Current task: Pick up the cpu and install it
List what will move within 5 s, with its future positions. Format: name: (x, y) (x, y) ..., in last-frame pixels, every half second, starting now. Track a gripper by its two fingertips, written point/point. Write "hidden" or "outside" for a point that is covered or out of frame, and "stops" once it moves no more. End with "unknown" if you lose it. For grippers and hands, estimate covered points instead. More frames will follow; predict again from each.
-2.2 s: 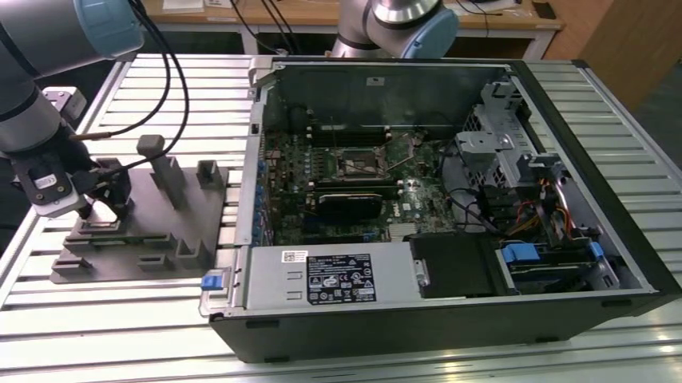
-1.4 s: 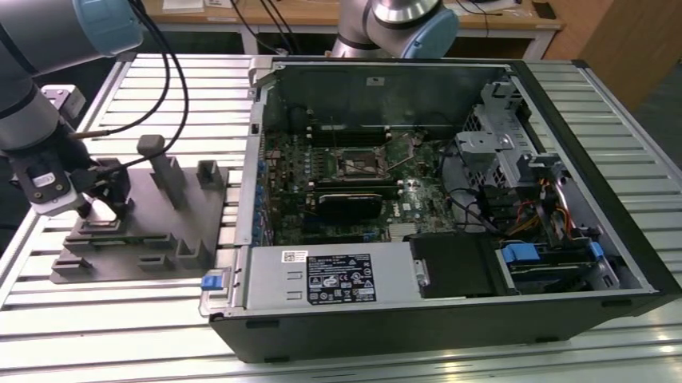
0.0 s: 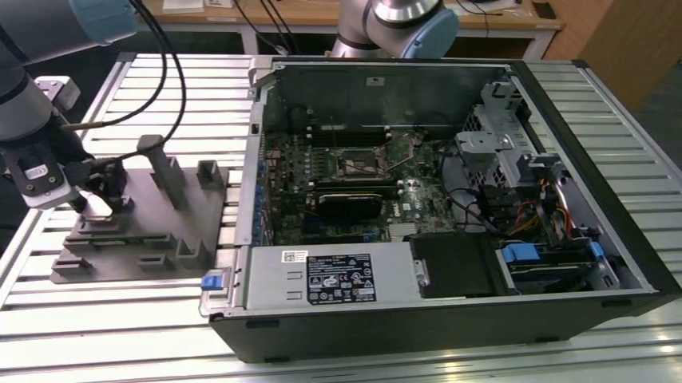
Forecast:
silver CPU chip: (98, 209) (96, 206) (93, 204) (91, 201) (88, 198) (85, 195) (82, 191) (79, 187) (76, 183) (73, 180) (69, 175)
gripper: (127, 215)/(97, 216) (125, 213)/(96, 214) (123, 211)/(93, 212) (121, 208)/(91, 209) (119, 206)/(89, 207) (117, 203)/(86, 204) (114, 200)/(83, 201) (112, 196)/(80, 197) (109, 193)/(77, 194) (106, 189)/(73, 190) (102, 184)/(70, 185)

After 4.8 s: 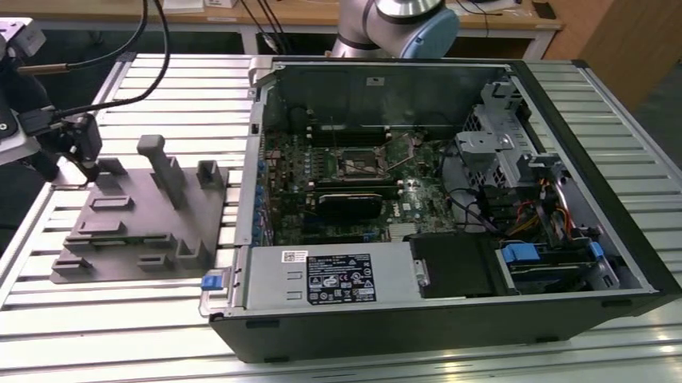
silver CPU chip: (70, 177) (66, 172) (62, 167) (58, 162) (52, 156) (47, 151) (43, 145) (37, 139) (31, 132) (25, 125) (19, 118)
gripper: (104, 186)/(71, 187) (101, 182)/(67, 183) (97, 177)/(63, 178) (94, 173)/(59, 174) (90, 168)/(55, 169) (86, 163)/(51, 164) (82, 158)/(46, 159) (77, 152)/(41, 153) (73, 146)/(35, 147) (68, 140)/(30, 141) (63, 133)/(24, 134)

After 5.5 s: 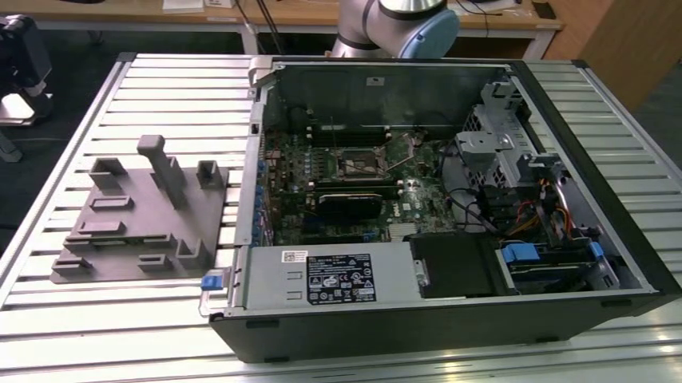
silver CPU chip: (13, 111) (7, 102) (3, 93) (1, 84) (0, 79) hidden hidden hidden hidden hidden (2, 51)
gripper: (57, 126)/(17, 127) (52, 119)/(11, 119) (46, 111)/(4, 112) (40, 103)/outside (34, 95)/outside (28, 88)/outside (23, 82)/outside (18, 76)/outside (17, 74)/outside (22, 73)/outside (37, 73)/outside

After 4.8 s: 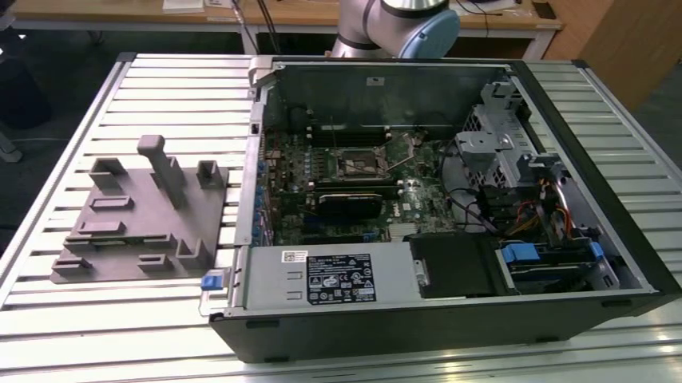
silver CPU chip: (0, 51) (6, 50) (15, 49) (27, 49) (40, 49) (54, 49) (69, 50) (84, 50) (100, 50) (115, 50) (131, 50)
gripper: (30, 73)/outside (47, 73)/(1, 74) (62, 73)/(16, 74) (74, 73)/(29, 73) (86, 73)/(41, 73) (99, 72)/(54, 73) (112, 72)/(68, 73) (126, 72)/(82, 73) (140, 72)/(95, 73) (154, 72)/(110, 72) (168, 72)/(124, 72)

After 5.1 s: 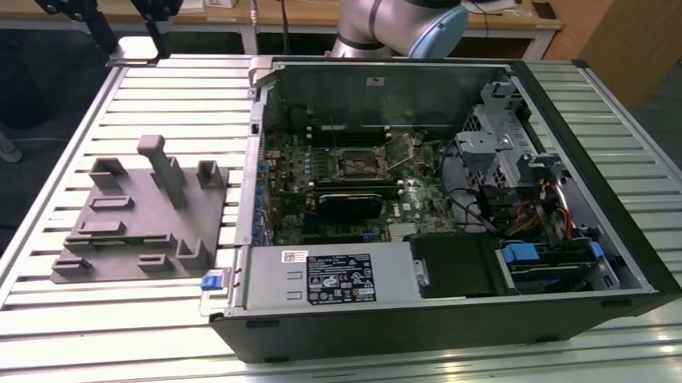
silver CPU chip: (134, 50) (151, 50) (168, 50) (184, 51) (200, 51) (216, 51) (232, 51) (248, 51) (263, 51) (278, 51) (293, 51)
gripper: (172, 72)/(128, 72) (187, 71)/(143, 72) (202, 71)/(158, 72) (217, 71)/(174, 72) (231, 71)/(189, 72) (246, 71)/(204, 71) (261, 71)/(219, 71) (276, 70)/(233, 71) (290, 70)/(248, 71) (303, 70)/(262, 71) (317, 70)/(275, 71)

